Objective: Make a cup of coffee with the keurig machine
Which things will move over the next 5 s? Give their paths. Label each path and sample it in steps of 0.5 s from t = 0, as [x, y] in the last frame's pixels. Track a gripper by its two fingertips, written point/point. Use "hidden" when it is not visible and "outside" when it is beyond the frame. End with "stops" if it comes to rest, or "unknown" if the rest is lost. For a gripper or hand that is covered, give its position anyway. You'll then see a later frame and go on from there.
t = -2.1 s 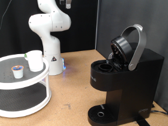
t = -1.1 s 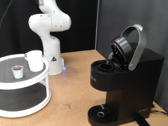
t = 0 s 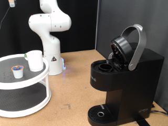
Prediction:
robot gripper: [12, 6]/[14, 4] [10, 11]/[12, 8] [10, 23]/[13, 19] [12, 35]/[14, 30] [14, 47]/[15, 41] [16, 57]/[17, 50] [18, 64]/[18, 57] [17, 69]/[19, 61] [17, 72]/[18, 64] [17, 74]/[19, 66] [18, 74]/[19, 68]

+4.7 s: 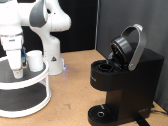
white coffee pod with orange and blue top: [18, 72] [18, 72] [18, 65] [25, 60] [32, 55] [40, 51] [52, 46] [68, 43] [84, 40] [99, 38] [102, 40]
robot gripper: [18, 74]/[19, 67] [18, 73]/[19, 69] [17, 65]/[18, 61] [23, 60]/[24, 56] [30, 55]/[31, 51] [38, 50]/[39, 47] [51, 46]/[50, 42] [68, 42]/[65, 39] [85, 39]/[80, 38] [102, 37]/[96, 36] [105, 39]/[98, 38]

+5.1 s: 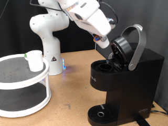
white coffee pod with orange and blue top: [102, 41] [100, 53] [102, 59] [105, 61] [106, 62] [106, 63] [104, 63] [103, 64] [105, 64] stops
robot gripper: [104, 40]/[98, 38] [103, 52]/[97, 50] [105, 59]/[98, 56] [108, 61]/[102, 59] [109, 62]/[103, 60] [109, 63]/[102, 60] [107, 63]/[101, 60] [106, 64]/[99, 60] [108, 68]/[96, 58] [110, 59]/[96, 50] [110, 55]/[95, 46]

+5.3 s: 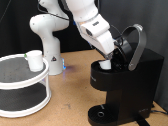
robot gripper: [108, 58]/[94, 48] [108, 61]/[95, 52] [110, 60]/[98, 53] [108, 54]/[96, 48] [102, 40]/[92, 37] [103, 29]/[93, 27] [107, 20]/[97, 19] [129, 14]/[115, 13] [139, 7]/[124, 6] [149, 4]/[133, 2] [159, 7]/[141, 4]

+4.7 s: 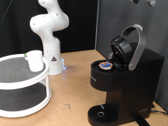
black Keurig lid with silver handle: [128, 48] [128, 48] [128, 48] [128, 48] [128, 48] [127, 48] [125, 48] [124, 48] [120, 49] [117, 52] [115, 55]
robot gripper: [154, 4]/[136, 2] [160, 8]/[144, 6] [158, 13]/[148, 11] [152, 20]/[149, 19] [150, 25]/[147, 24] [146, 26]/[143, 25] [141, 26]/[138, 25] [136, 25]/[134, 24] [127, 27]/[125, 26] [116, 32]/[113, 31] [107, 37]/[105, 36]

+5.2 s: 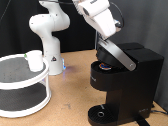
black Keurig lid with silver handle: [115, 55] [113, 60] [113, 62] stops
robot gripper: [105, 39]/[103, 38] [100, 54]/[98, 52] [102, 64]/[101, 62] [108, 60]/[106, 58] [117, 42]/[115, 41] [110, 40]/[108, 39] [100, 36]/[98, 35] [90, 34]/[90, 33] [81, 31]/[82, 29] [69, 31]/[70, 29] [63, 28]/[64, 26]

